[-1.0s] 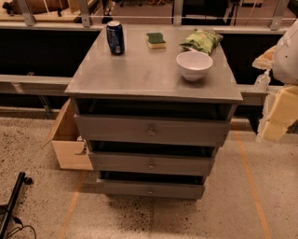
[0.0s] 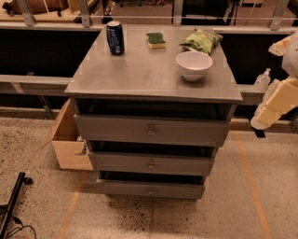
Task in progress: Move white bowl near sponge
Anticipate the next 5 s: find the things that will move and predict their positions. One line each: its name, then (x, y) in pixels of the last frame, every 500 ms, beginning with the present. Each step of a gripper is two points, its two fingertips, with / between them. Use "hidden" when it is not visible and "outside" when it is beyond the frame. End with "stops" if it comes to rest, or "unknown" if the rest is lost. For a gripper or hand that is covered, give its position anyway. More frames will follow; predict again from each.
white bowl: (195, 65) (195, 65) (195, 65) (195, 65) (195, 65) (195, 65) (195, 65) (195, 65) (198, 63) (196, 63) (196, 58)
robot gripper: (255, 124)/(271, 49) (246, 105)/(276, 39) (231, 76)/(269, 16) (219, 64)/(261, 9) (202, 73)/(241, 28) (186, 80)/(224, 41) (180, 79)/(212, 46) (179, 75)/(205, 51) (183, 70)/(205, 55) (181, 70)/(200, 56) (183, 65)/(201, 50)

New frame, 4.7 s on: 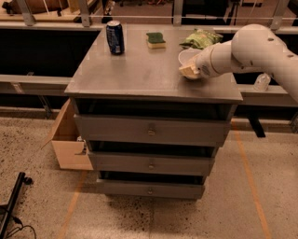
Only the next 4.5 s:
white bowl: (196, 63) (196, 56) (192, 46) (186, 37) (178, 34) (176, 35) (173, 39) (171, 43) (169, 45) (169, 45)
robot gripper: (181, 70)/(199, 55) (185, 63)/(202, 47) (183, 55)/(200, 38) (177, 47)/(193, 30) (169, 45)/(186, 28) (167, 45)/(182, 29) (164, 46)/(178, 31) (161, 51)/(176, 31) (159, 62)/(177, 26) (166, 59)/(193, 18)

